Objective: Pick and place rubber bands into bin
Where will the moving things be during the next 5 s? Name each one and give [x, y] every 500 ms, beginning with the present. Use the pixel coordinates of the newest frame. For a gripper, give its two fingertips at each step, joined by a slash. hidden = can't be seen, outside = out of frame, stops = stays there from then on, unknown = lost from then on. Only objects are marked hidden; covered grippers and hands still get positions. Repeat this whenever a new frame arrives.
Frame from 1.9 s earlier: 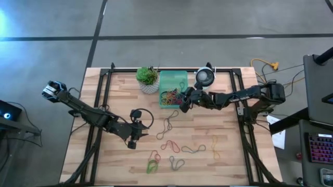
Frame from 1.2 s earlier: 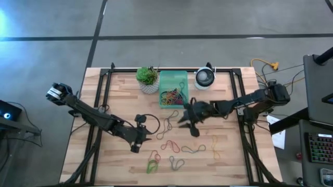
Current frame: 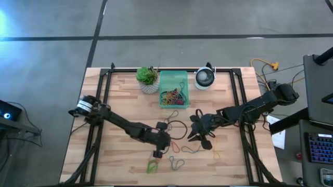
red rubber band: [171, 146] [171, 146] [171, 146] [171, 146] [171, 142] [171, 135] [171, 127] [172, 114] [173, 100] [173, 96] [171, 96]
robot's left gripper: [171, 140]/[170, 144] [171, 139]/[170, 143] [170, 140]/[170, 144] [168, 141]/[168, 143] [166, 141]/[166, 141] [166, 135]/[166, 135] [169, 122]/[169, 122] [171, 95]/[171, 95] [171, 88]/[171, 88] [169, 88]/[170, 91] [162, 117]/[162, 120]
robot's right gripper: [188, 141]/[188, 139] [189, 142]/[188, 140] [189, 142]/[189, 140] [190, 144]/[189, 142] [192, 148]/[191, 146] [192, 148]/[191, 146] [192, 147]/[191, 145] [191, 147]/[191, 146] [192, 147]/[191, 146] [192, 147]/[191, 146] [189, 146]/[188, 144]

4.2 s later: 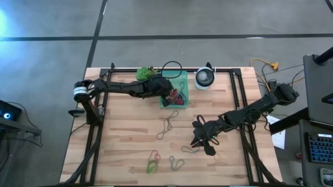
gray rubber band: [163, 130] [163, 130] [163, 130] [163, 130] [163, 130] [163, 130] [163, 130] [164, 126] [165, 115] [166, 105] [167, 97]
robot's left gripper: [170, 88]/[171, 89] [168, 96]/[169, 99] [159, 125]/[159, 129] [149, 138]/[148, 142] [141, 147]/[139, 151] stops
robot's right gripper: [192, 147]/[191, 146] [192, 146]/[191, 145] [183, 145]/[182, 143] [167, 137]/[167, 133] [167, 133]/[166, 129] [167, 133]/[166, 130] [169, 136]/[169, 136] [167, 138]/[167, 138] [166, 125]/[166, 125] [169, 97]/[169, 97] [173, 83]/[173, 83]

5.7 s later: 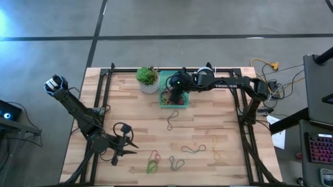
robot's left gripper: [138, 148]/[137, 152] [138, 148]/[137, 152] [138, 148]/[137, 152] [140, 152]/[138, 156] [140, 152]/[138, 156] [140, 152]/[138, 156] [140, 152]/[138, 156] [142, 151]/[140, 154] [143, 131]/[142, 135] [137, 113]/[137, 117] [134, 111]/[134, 114]
robot's right gripper: [171, 90]/[173, 87] [171, 120]/[171, 116] [169, 129]/[169, 126] [185, 142]/[185, 139] [185, 145]/[185, 143] [185, 147]/[185, 144] [187, 145]/[187, 143] [188, 150]/[188, 148] [188, 150]/[188, 147] [187, 145]/[187, 143] [186, 148]/[186, 145]

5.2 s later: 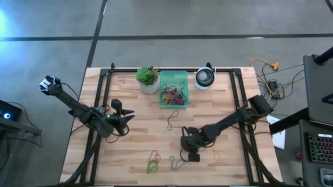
gray rubber band: [194, 149] [194, 149] hidden hidden hidden hidden hidden hidden hidden [174, 93] hidden
robot's left gripper: [134, 111]/[135, 114] [136, 114]/[137, 117] [138, 116]/[138, 119] [138, 116]/[138, 119] [138, 117]/[139, 120] [138, 117]/[139, 120] [138, 117]/[139, 120] [139, 119]/[140, 122] [140, 121]/[140, 124] [140, 121]/[140, 124] [143, 144]/[142, 147]
robot's right gripper: [187, 150]/[187, 147] [189, 150]/[189, 147] [190, 151]/[190, 148] [190, 151]/[190, 148] [189, 147]/[189, 147] [181, 139]/[181, 139] [174, 126]/[174, 126] [169, 101]/[169, 101] [173, 80]/[173, 80] [173, 86]/[174, 84] [177, 112]/[177, 106]

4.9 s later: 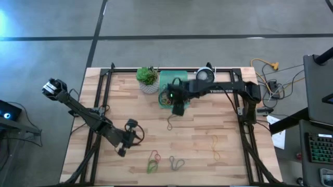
red rubber band: [155, 157] [155, 157] [155, 157] [155, 157] [156, 153] [161, 143] [165, 132] [168, 127] [168, 130] stops
robot's left gripper: [142, 140]/[141, 143] [146, 151]/[144, 154] [151, 158]/[149, 161] [152, 161]/[149, 163] [152, 161]/[151, 162] [155, 152]/[154, 153] [162, 135]/[162, 135] [171, 105]/[171, 105] [160, 126]/[160, 127] [160, 132]/[159, 134] [162, 126]/[161, 131]
robot's right gripper: [176, 104]/[177, 99] [182, 140]/[182, 135] [189, 154]/[189, 150] [192, 158]/[192, 154] stops

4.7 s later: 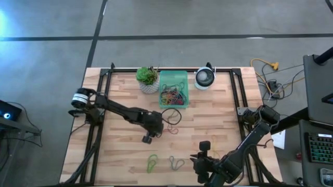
red rubber band: [169, 131] [169, 131] [169, 131] [169, 131] [169, 131] [169, 131] [169, 131] [169, 130] [169, 130] [171, 123] [172, 114]
robot's left gripper: [160, 131]/[159, 134] [162, 128]/[161, 132] [161, 128]/[160, 132] [160, 129]/[159, 133] [161, 131]/[160, 135] [160, 134]/[159, 138] [159, 134]/[159, 136] [160, 134]/[160, 134] [159, 128]/[159, 128] [164, 120]/[164, 120] [169, 107]/[169, 107]

